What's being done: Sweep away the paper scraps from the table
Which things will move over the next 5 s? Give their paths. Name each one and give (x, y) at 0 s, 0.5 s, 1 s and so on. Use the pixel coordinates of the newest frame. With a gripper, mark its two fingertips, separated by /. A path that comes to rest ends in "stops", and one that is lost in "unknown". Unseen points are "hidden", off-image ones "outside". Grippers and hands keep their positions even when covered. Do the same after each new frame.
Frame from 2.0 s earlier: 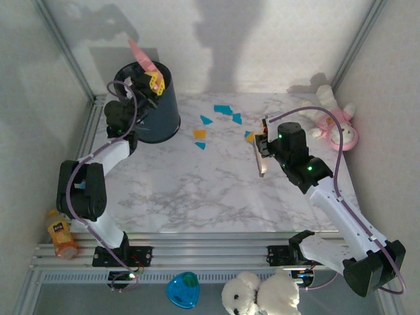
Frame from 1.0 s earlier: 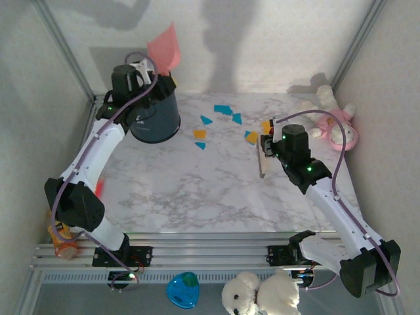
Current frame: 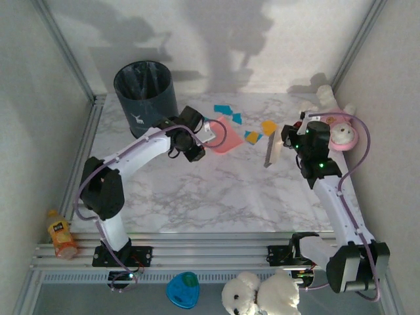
pink dustpan: (221, 136) (220, 150) (219, 162) (219, 163) (219, 163) (218, 164) (217, 167) (219, 164) (221, 163) stops
beige hand brush: (275, 145) (271, 129) (268, 118) (270, 123) (266, 131) (261, 141) (264, 142) (280, 137) (282, 135) (273, 136) (261, 140)
square orange paper scrap: (252, 138) (252, 138) (252, 138) (252, 138) (248, 138) (242, 151) (241, 154) stops
wide blue paper scrap: (253, 137) (253, 137) (253, 137) (253, 137) (247, 137) (242, 150) (242, 154) stops
large orange paper scrap: (269, 128) (269, 128) (269, 128) (269, 128) (264, 126) (258, 138) (258, 141) (258, 142) (258, 142) (257, 142) (251, 143)
angular blue paper scrap: hidden hidden (277, 134) (277, 134) (272, 133) (267, 145) (266, 148) (266, 148) (266, 148) (265, 149) (257, 151)
robot's left gripper: (197, 151)/(201, 155) (196, 166)/(198, 170) (195, 169)/(197, 173) (195, 170)/(198, 174) (195, 170)/(197, 175) (194, 171)/(196, 175) (192, 175)/(195, 179) (196, 171)/(198, 175) (197, 170)/(199, 174) stops
robot's right gripper: (287, 127)/(292, 128) (282, 108)/(286, 109) (284, 99)/(288, 102) (289, 104)/(293, 107) (282, 114)/(286, 117) (276, 125)/(280, 128) (273, 123)/(278, 124) (284, 112)/(290, 112) (280, 117)/(285, 115) (264, 118)/(268, 116) (250, 126)/(254, 123)

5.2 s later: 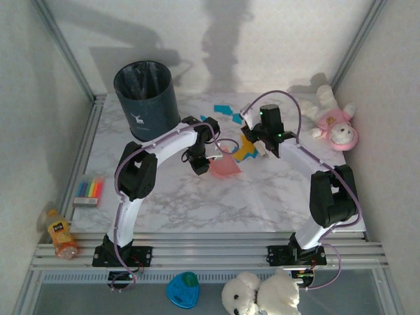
beige hand brush: (256, 142) (245, 150) (243, 157) (246, 154) (247, 151) (240, 152) (237, 156) (238, 158) (239, 159) (241, 158) (245, 156)
square orange paper scrap: (240, 154) (230, 158) (223, 161) (222, 163) (222, 163) (221, 165) stops
wide blue paper scrap: (242, 154) (233, 160) (228, 165) (226, 167) stops
large orange paper scrap: (247, 144) (234, 151) (230, 156) (229, 156) (229, 156) (228, 158) stops
angular blue paper scrap: (253, 152) (241, 159) (235, 163) (234, 165) (234, 165) (233, 164) (232, 162) stops
robot's right gripper: (244, 127)/(248, 124) (233, 134)/(237, 131) (232, 142)/(236, 138) (236, 137)/(240, 133) (237, 131)/(241, 128) (228, 135)/(232, 132) (227, 137)/(231, 134) (236, 134)/(240, 132) (230, 140)/(234, 138) (232, 138)/(237, 136) (239, 136)/(243, 134)

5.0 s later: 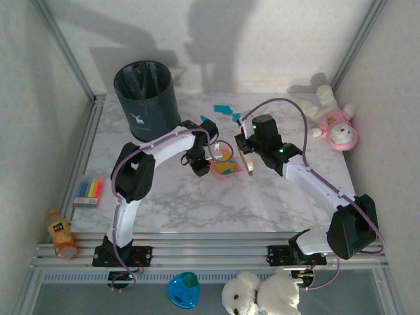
pink dustpan: (224, 161) (226, 150) (224, 123) (218, 94) (198, 68) (172, 55) (162, 55) (158, 57) (156, 60) (153, 62) (155, 54)
beige hand brush: (245, 156) (261, 154) (268, 154) (265, 155) stops
square orange paper scrap: (220, 167) (223, 156) (221, 129) (215, 100) (197, 72) (171, 61) (157, 67) (156, 70) hidden hidden hidden
wide blue paper scrap: (225, 170) (229, 157) (228, 129) (224, 98) (205, 68) (176, 52) (161, 58) hidden hidden hidden hidden
large orange paper scrap: (228, 160) (228, 146) (224, 119) (218, 89) (197, 62) (169, 51) (155, 60) (154, 65) hidden hidden hidden
angular blue paper scrap: (230, 161) (232, 148) (228, 119) (221, 87) (199, 57) (171, 47) (161, 55) hidden hidden hidden hidden
robot's left gripper: (200, 170)/(202, 174) (203, 162)/(206, 165) (203, 142)/(207, 145) (202, 118)/(207, 120) (190, 97)/(195, 97) (175, 85)/(178, 83) (169, 84)/(171, 81) (167, 84)/(168, 80) (167, 85)/(167, 81) (166, 84)/(165, 79) (164, 82)/(164, 78)
robot's right gripper: (239, 136)/(244, 134) (257, 133)/(262, 132) (265, 134)/(271, 133) (262, 135)/(267, 133) (260, 135)/(265, 134) stops

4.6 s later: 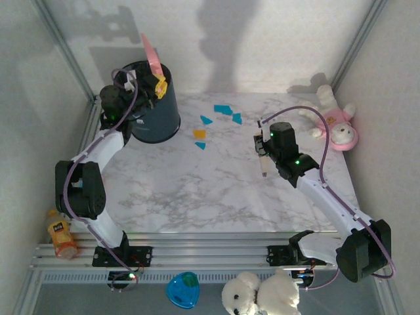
pink dustpan: (153, 62) (155, 52) (170, 63) (176, 88) (174, 106) (173, 114) (174, 114) (174, 114) (176, 116) (180, 120) (183, 125)
beige hand brush: (262, 156) (262, 156) (258, 155) (246, 151) (229, 138) (213, 122) (206, 118) (212, 125) (228, 137) (232, 132) (233, 121)
triangular blue paper scrap: (206, 120) (206, 120) (206, 120) (206, 120) (206, 120) (206, 120) (206, 120) (206, 120) hidden hidden (240, 142)
small orange paper scrap: (199, 134) (199, 134) (199, 134) (199, 134) (199, 134) (199, 134) (199, 134) (205, 138) (219, 149) (226, 152) (229, 153)
small blue paper scrap: (201, 145) (201, 145) (201, 145) (201, 145) (201, 145) (201, 145) (201, 145) (207, 149) (221, 157) (226, 161) (228, 163)
robot's left gripper: (166, 83)/(164, 79) (164, 79)/(164, 75) (176, 94)/(181, 93) (166, 118)/(171, 119) (160, 140)/(165, 142) (161, 141)/(166, 144) (161, 141)/(166, 144) (161, 141)/(166, 144) (163, 142)/(167, 145) (167, 144)/(172, 147) (169, 151)/(174, 154)
robot's right gripper: (259, 136)/(264, 134) (259, 136)/(264, 134) (256, 136)/(261, 134) (249, 133)/(254, 132) (235, 117)/(239, 118) (225, 101)/(229, 102) (218, 97)/(221, 99) (224, 110)/(228, 112) (241, 119)/(246, 121) (247, 117)/(252, 118) (246, 102)/(250, 104)

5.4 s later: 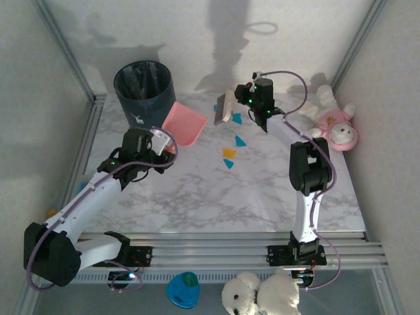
pink dustpan: (183, 126) (182, 125) (182, 125) (182, 125) (182, 125) (182, 126) (182, 126) (182, 126) (184, 127) (192, 140) (198, 150)
beige hand brush: (226, 106) (220, 100) (229, 109) (237, 118) (245, 132) (244, 129) (262, 120) (270, 123) (259, 125) (253, 136) (257, 139)
long blue paper scrap: (223, 110) (223, 110) (232, 115) (241, 120) (250, 132) (249, 132) (249, 132) (249, 132) (249, 132) (239, 138) (238, 138)
four-sided blue paper scrap: (237, 118) (237, 118) (241, 120) (246, 121) (255, 133) (256, 133) (256, 133) (256, 133) (255, 133) (245, 143) (243, 143)
robot's left gripper: (169, 152)/(174, 154) (169, 151)/(173, 154) (169, 151)/(173, 154) (169, 151)/(173, 154) (169, 151)/(173, 154) (169, 151)/(174, 154) (169, 151)/(174, 154) (169, 152)/(174, 154) (170, 152)/(174, 155) (175, 163)/(179, 166) (179, 170)/(182, 173)
robot's right gripper: (239, 88)/(243, 90) (234, 83)/(237, 84) (235, 88)/(239, 90) (251, 99)/(255, 102) (259, 114)/(263, 116) (255, 109)/(260, 111) (263, 98)/(269, 97) (262, 106)/(266, 104) (247, 113)/(251, 109) (239, 125)/(242, 121) (247, 121)/(251, 118)

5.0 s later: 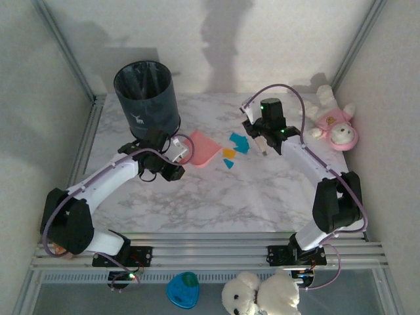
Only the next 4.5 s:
pink dustpan: (198, 150) (206, 169) (209, 172) (211, 170) stops
beige hand brush: (257, 139) (259, 138) (255, 138) (252, 138) (247, 139) (240, 146) (236, 153) (236, 159) (240, 156) (240, 157)
long blue paper scrap: (238, 138) (238, 138) (238, 138) (238, 139) (237, 140) (230, 147) (225, 154) (222, 160) stops
four-sided blue paper scrap: (243, 143) (243, 143) (243, 143) (243, 144) (241, 146) (236, 152) (232, 159) (227, 166) stops
triangular blue paper scrap: (240, 149) (240, 149) (240, 149) (240, 149) (240, 150) (235, 157) (232, 164) (227, 169) stops
small orange paper scrap: (229, 153) (229, 153) (229, 153) (229, 153) (229, 153) (223, 157) (221, 159) hidden (230, 157) (230, 157)
small blue paper scrap: (228, 163) (228, 163) (228, 163) (228, 163) (228, 163) (226, 167) (225, 169) (222, 170) stops
robot's left gripper: (179, 170)/(182, 173) (183, 182)/(186, 185) (185, 183)/(188, 186) (186, 180)/(189, 184) stops
robot's right gripper: (246, 121)/(251, 118) (249, 119)/(253, 117) (245, 120)/(249, 117) (242, 119)/(247, 116) (235, 125)/(239, 122) (229, 130)/(233, 126) (224, 138)/(227, 134) (224, 144)/(227, 140) (230, 136)/(234, 133) (232, 139)/(236, 136)

